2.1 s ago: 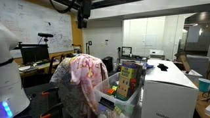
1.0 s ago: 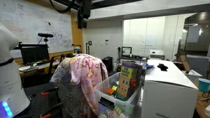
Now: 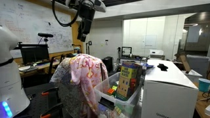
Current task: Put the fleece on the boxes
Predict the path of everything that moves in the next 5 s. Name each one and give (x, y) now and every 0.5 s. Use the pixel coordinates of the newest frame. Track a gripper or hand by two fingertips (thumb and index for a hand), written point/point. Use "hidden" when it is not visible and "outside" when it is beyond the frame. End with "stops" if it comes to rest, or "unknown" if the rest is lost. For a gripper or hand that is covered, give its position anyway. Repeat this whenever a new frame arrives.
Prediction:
gripper: (83, 42)/(79, 40) (82, 56)/(78, 51) (80, 66)/(77, 60) (76, 67)/(74, 62) (74, 64)/(70, 58) (73, 62)/(68, 56) (76, 60)/(70, 55) (79, 58)/(72, 55) (81, 57)/(74, 54) (83, 54)/(75, 53) (83, 57)/(74, 55)

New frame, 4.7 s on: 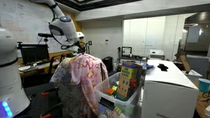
pink patterned fleece blanket: (90, 77) (90, 78) (90, 78) (90, 79) (91, 79) (93, 78) (94, 76) (94, 75) (94, 77) stops
chair covered with patchwork quilt: (75, 85) (75, 85) (75, 85) (75, 85) (76, 85) (78, 85) (79, 85) stops
gripper: (83, 54)/(75, 53) (83, 59)/(74, 57) (83, 64)/(74, 62) (82, 65)/(76, 64) (81, 66)/(80, 65) (85, 64)/(84, 64) (88, 61)/(87, 61) (93, 48)/(92, 47) (102, 32)/(101, 31) (105, 26)/(104, 26) (96, 22)/(94, 21)

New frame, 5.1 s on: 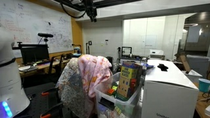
gripper: (96, 22)/(93, 22) (99, 39)/(94, 37) (94, 58)/(89, 55) (89, 62)/(84, 58) (83, 59)/(78, 55) (81, 58)/(76, 54) (82, 60)/(76, 57) (83, 59)/(76, 56) (85, 57)/(77, 55) (86, 58)/(79, 56) (83, 63)/(80, 62)

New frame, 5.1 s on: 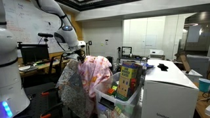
pink patterned fleece blanket: (94, 79) (95, 79) (95, 80) (93, 81) (91, 82) (89, 81) (88, 81) (87, 78) (87, 75) (88, 74) (89, 71)
human hand: outside outside outside outside outside outside (9, 16)/(12, 18) (12, 13)/(16, 14) (15, 11)/(18, 13) outside outside
gripper: (83, 63)/(80, 63) (82, 64)/(82, 63) (85, 61)/(84, 61) (88, 54)/(88, 54) (83, 61)/(83, 60) (82, 54)/(81, 54) (83, 49)/(82, 48) (85, 43)/(85, 43) (87, 39)/(87, 39) (88, 36)/(88, 35) (90, 32)/(90, 32)

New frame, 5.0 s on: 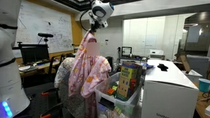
pink patterned fleece blanket: (89, 71) (93, 67) (103, 59) (110, 52) (114, 48) (116, 46) (118, 44) (122, 43) (126, 42) (128, 41) (131, 41)
gripper: (90, 32)/(90, 32) (97, 27)/(97, 27) (109, 12)/(109, 11) (115, 2)/(115, 1) outside outside outside outside outside outside outside

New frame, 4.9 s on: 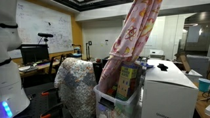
pink patterned fleece blanket: (131, 41) (133, 41) (136, 42) (140, 42) (147, 47) (155, 58) (152, 65) (147, 70) (145, 74) (143, 80) (142, 86)
gripper: outside outside outside outside outside outside outside outside outside outside outside/(142, 5)

